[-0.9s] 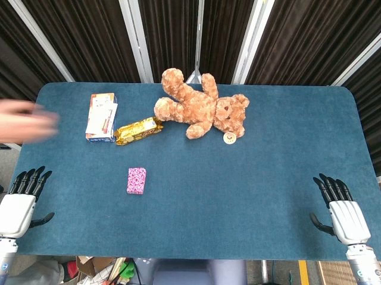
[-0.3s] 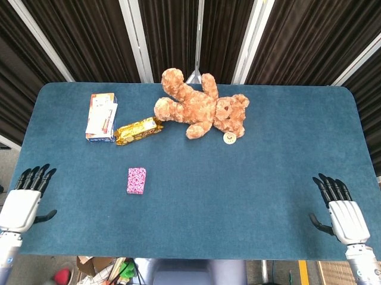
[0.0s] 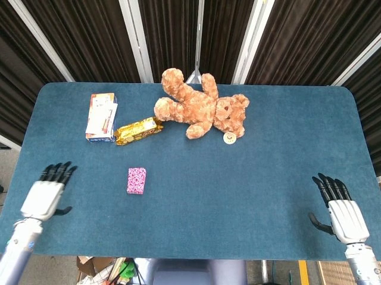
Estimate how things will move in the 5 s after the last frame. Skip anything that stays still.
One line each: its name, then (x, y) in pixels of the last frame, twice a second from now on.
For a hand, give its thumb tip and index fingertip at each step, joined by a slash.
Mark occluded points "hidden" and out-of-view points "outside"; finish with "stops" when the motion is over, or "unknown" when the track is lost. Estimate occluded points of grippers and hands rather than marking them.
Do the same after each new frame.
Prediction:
pink patterned card stack: (136, 180) (136, 180) (136, 180) (137, 181) (139, 180) (113, 182) (104, 186) stops
left robot hand: (71, 208)/(77, 166) (109, 200)/(119, 164) (127, 196)/(137, 162) (132, 195)/(140, 166) (135, 194)/(142, 164) (109, 197)/(116, 166) (99, 203)/(107, 169) (104, 200)/(112, 162) (123, 196)/(132, 162) (133, 195)/(141, 165) (138, 194)/(146, 166)

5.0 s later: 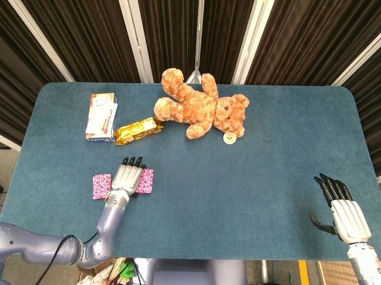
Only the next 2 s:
pink patterned card stack: (143, 180) (139, 183) (154, 195) (163, 201) (164, 201)
left robot hand: (138, 194)/(146, 166) (133, 198)/(142, 167) (146, 208)/(158, 178) (153, 214)/(167, 182) (151, 214)/(166, 179)

